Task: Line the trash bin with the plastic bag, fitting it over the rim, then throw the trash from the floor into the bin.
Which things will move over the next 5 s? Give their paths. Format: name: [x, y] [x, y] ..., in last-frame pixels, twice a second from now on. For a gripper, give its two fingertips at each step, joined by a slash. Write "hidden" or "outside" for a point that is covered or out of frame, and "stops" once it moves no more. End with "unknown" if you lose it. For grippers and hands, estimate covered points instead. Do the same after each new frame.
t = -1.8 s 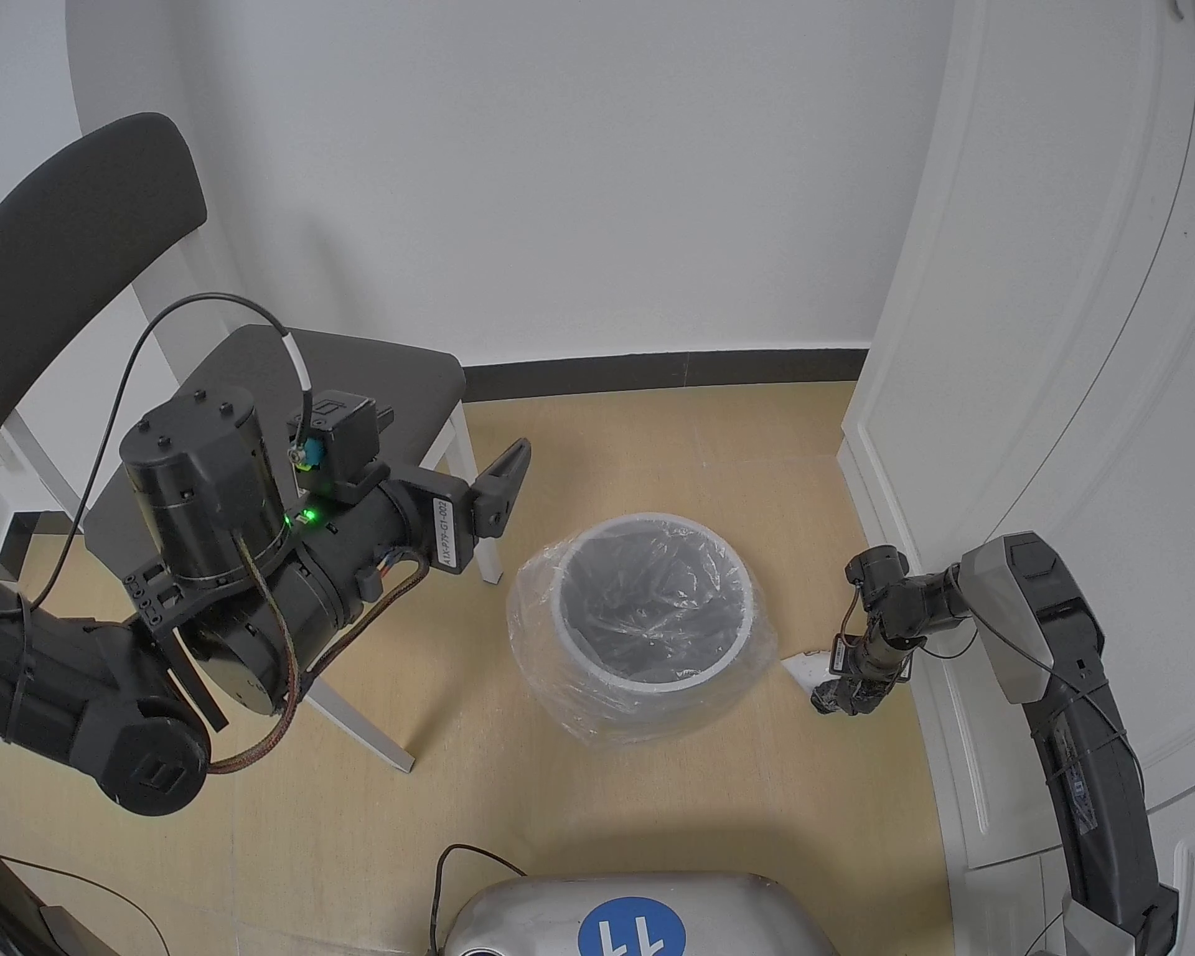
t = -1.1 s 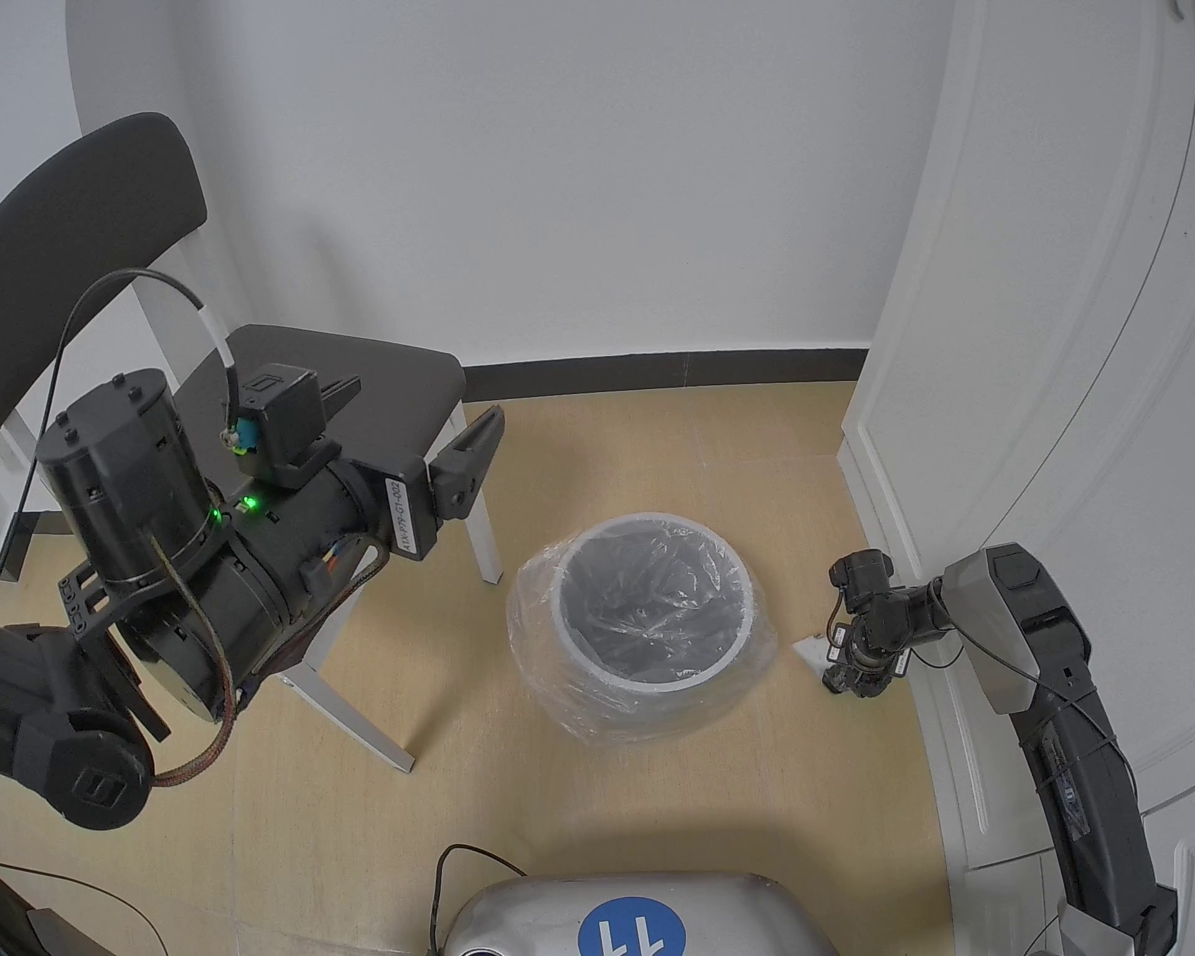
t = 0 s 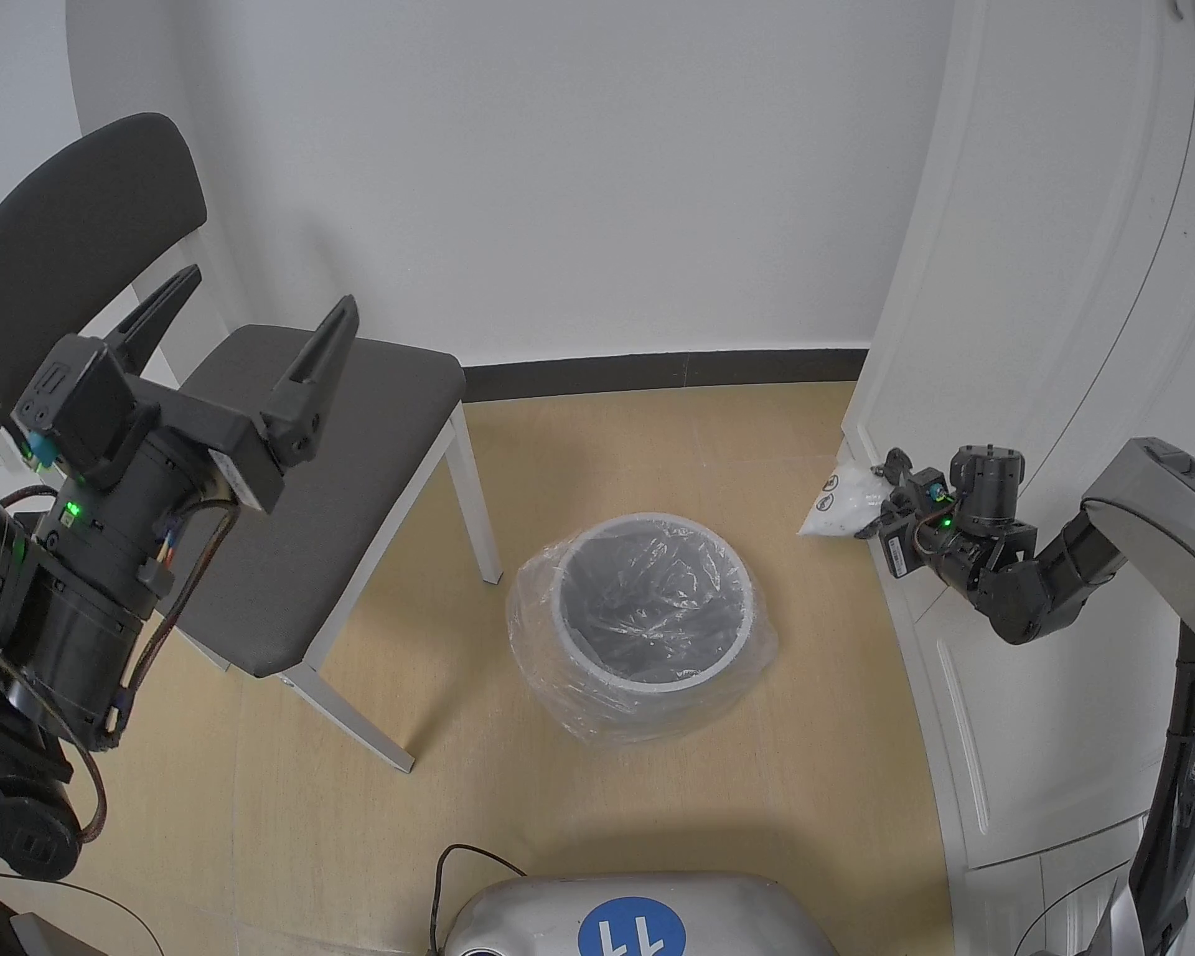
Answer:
crumpled black plastic bag: [891, 495] [853, 377] [713, 436] [657, 502] [657, 554] [672, 557] [674, 558] [661, 585] [654, 604] [660, 589] [663, 572]
white printed plastic wrapper: [846, 502] [816, 428] [684, 497] [638, 562] [642, 608] [653, 607] [660, 606] [653, 630] [645, 650] [649, 640] [653, 625]
robot's left gripper: [198, 280]/[347, 311] [122, 260]/[261, 274] [38, 254]/[153, 241] [17, 252]/[119, 237] [20, 255]/[122, 243] [27, 258]/[130, 247] [39, 264]/[145, 259] [45, 266]/[150, 263] [45, 266]/[150, 263] [47, 269]/[152, 266] [56, 271]/[163, 271]
robot's right gripper: [898, 512]/[902, 509] [868, 411]/[870, 406] [722, 440]/[721, 434] [680, 537]/[679, 532] [683, 580]/[682, 576] [693, 591]/[692, 587] [712, 540]/[711, 536] [679, 605]/[678, 601] [678, 638]/[676, 633] [689, 609]/[688, 604] [699, 595]/[698, 591]

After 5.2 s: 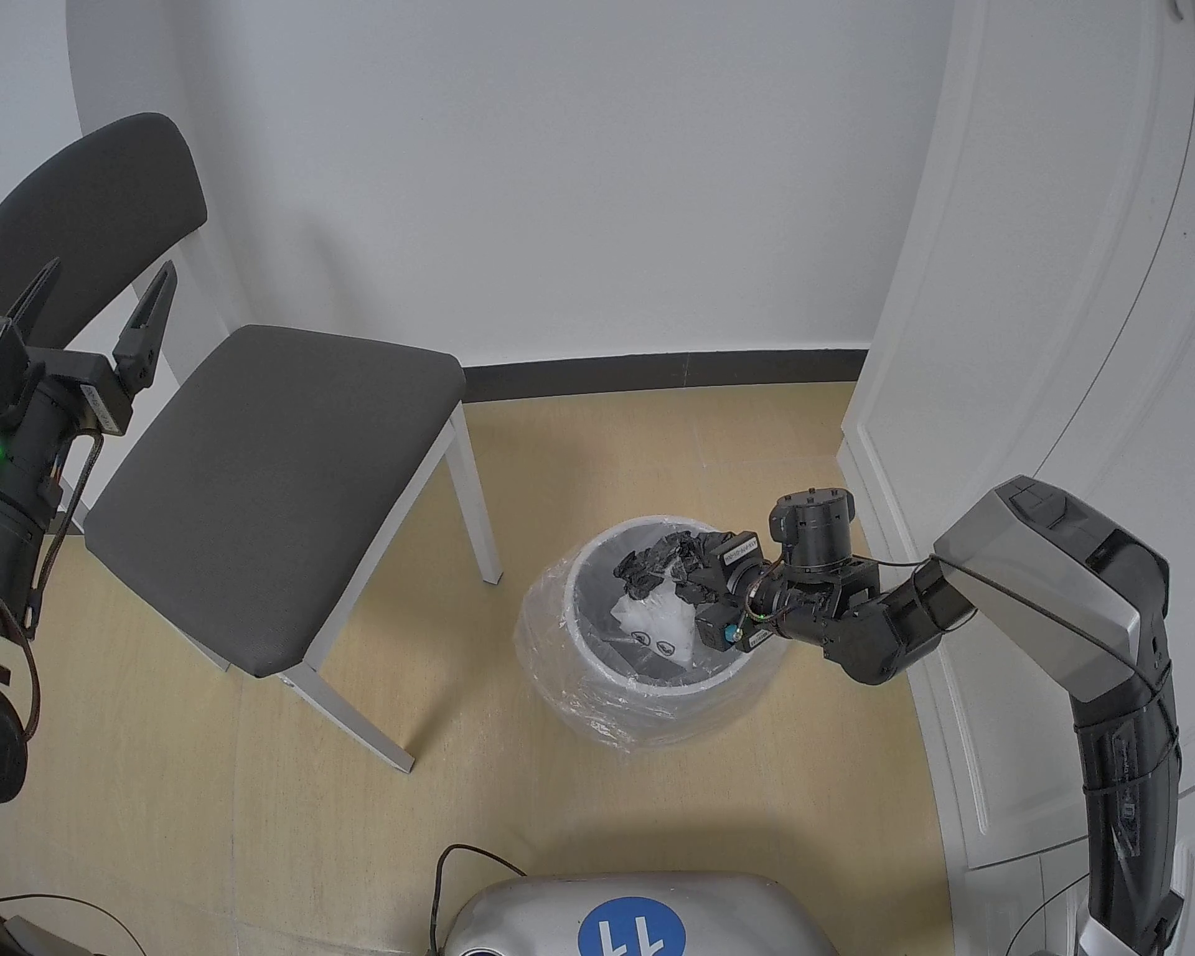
crumpled black plastic bag: [665, 566] [657, 558] [661, 569] [642, 612] [642, 612] [642, 612] [642, 612] [642, 612] [642, 612] [640, 612] [631, 607]
white printed plastic wrapper: [655, 620] [655, 616] [663, 624] [667, 643] [667, 646] [667, 646] [667, 646] [667, 646] [667, 646] [666, 646] [657, 639]
robot's left gripper: [60, 272]/[168, 274] [61, 273]/[169, 277] [62, 274]/[171, 278] [64, 275]/[173, 281] [121, 283]/[238, 307] [352, 367]/[468, 403] [486, 511]/[579, 543] [482, 567]/[566, 594] [472, 581]/[552, 604] [463, 577]/[537, 596] [472, 598]/[542, 619]
robot's right gripper: [695, 583]/[693, 578] [689, 574]/[687, 569] [702, 587]/[683, 549] [710, 596]/[675, 523] [721, 582]/[717, 492] [771, 524]/[836, 456] [847, 447]/[923, 444] [854, 504]/[923, 505] [819, 562]/[886, 561] [765, 636]/[831, 627] [738, 619]/[802, 608]

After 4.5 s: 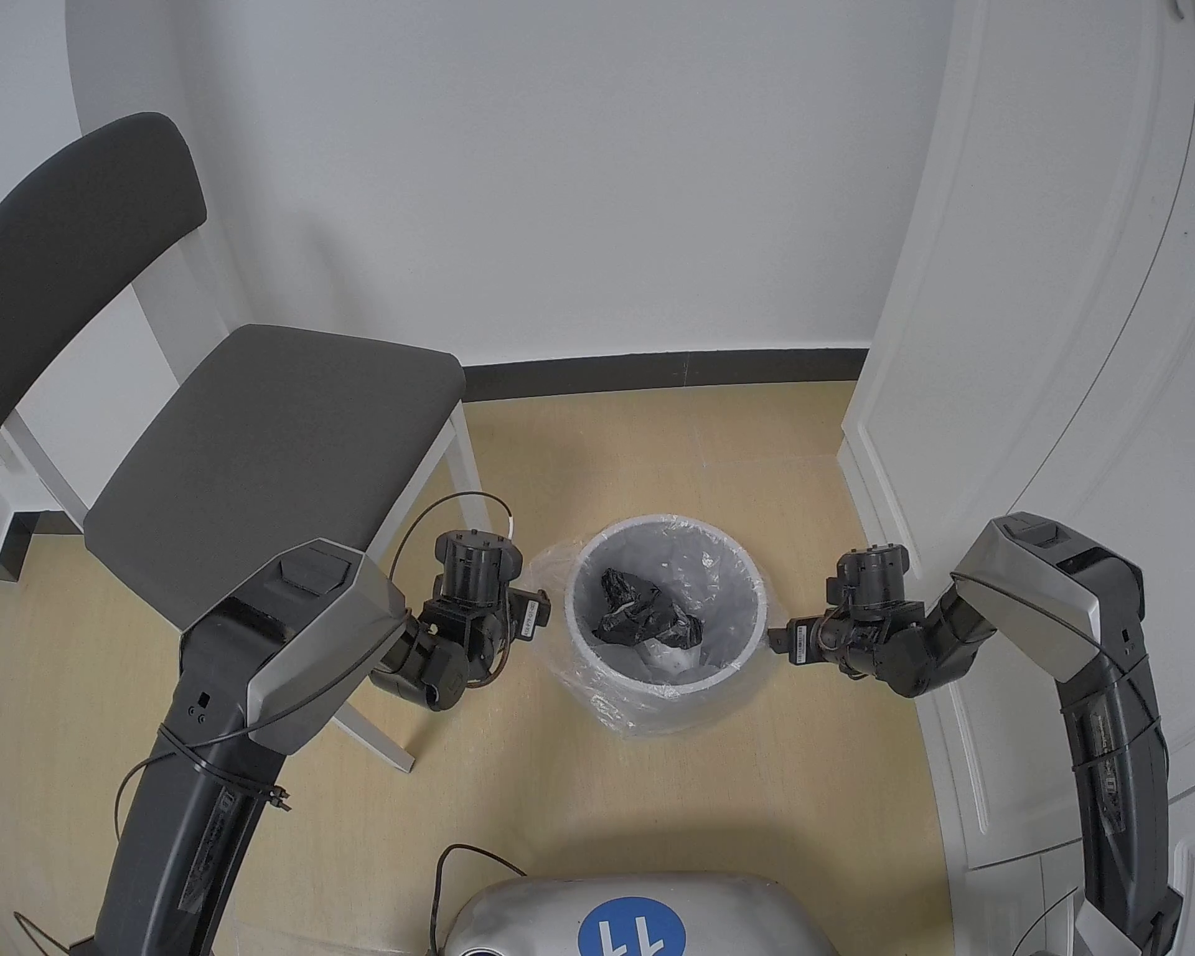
robot's left gripper: [462, 578]/[537, 597] [471, 595]/[542, 616] [473, 620]/[542, 641] [453, 622]/[530, 645] [437, 599]/[526, 626] [426, 538]/[534, 556] [294, 402]/[411, 393] [157, 336]/[270, 300] [39, 343]/[135, 288] outside/[36, 369] outside
robot's right gripper: [768, 634]/[834, 625] [739, 619]/[803, 608] [741, 632]/[804, 620] [775, 617]/[841, 606] [816, 595]/[887, 584] [868, 531]/[943, 529] [953, 474]/[1026, 483] [1032, 424]/[1101, 445] [1142, 429]/[1194, 459] outside outside

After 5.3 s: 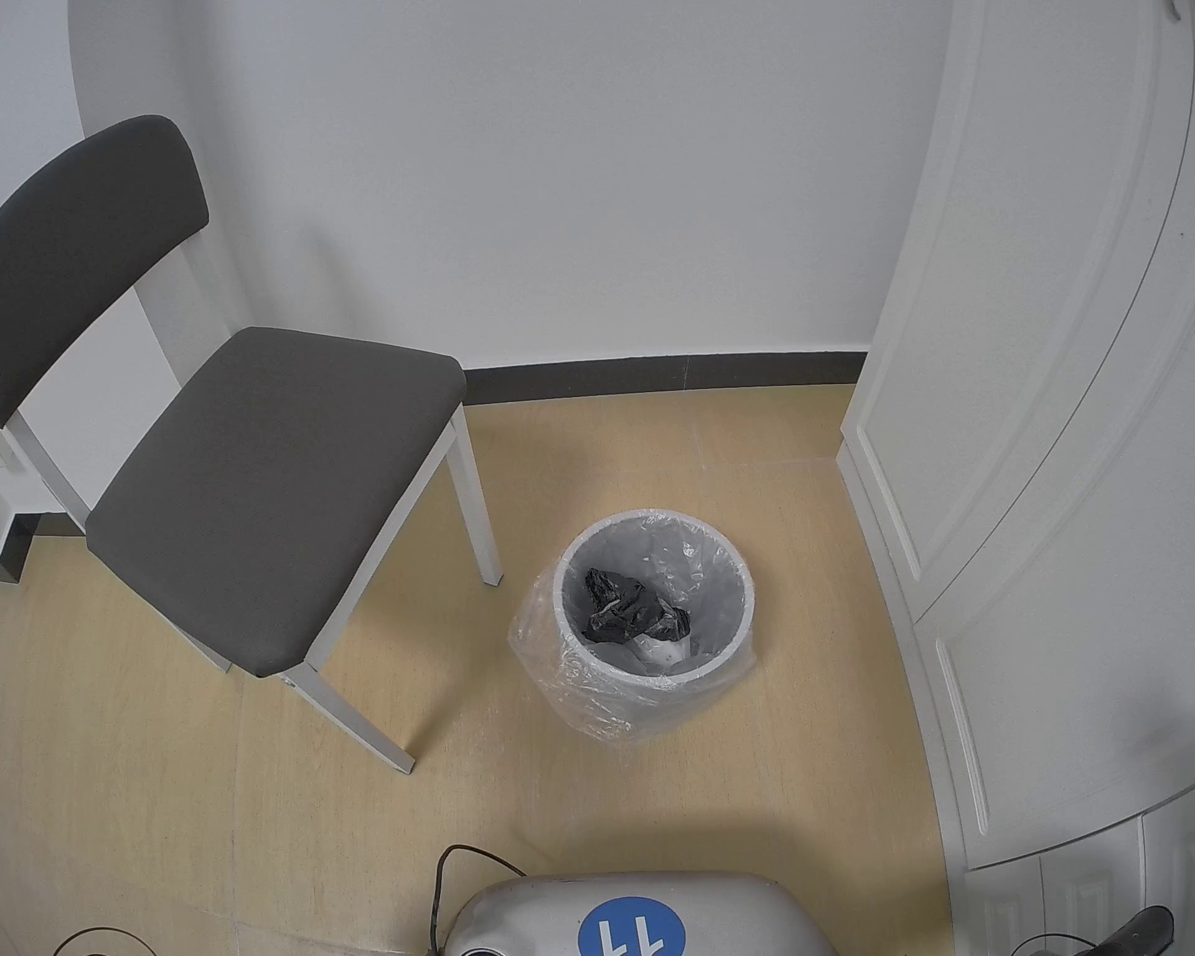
robot's left gripper: outside outside outside outside outside [20, 783]/[98, 812] [53, 800]/[140, 846] stops
robot's right gripper: outside outside outside outside outside outside outside [1147, 779]/outside [1126, 800]/[1191, 753] [1110, 817]/[1177, 767] [1109, 818]/[1172, 774]

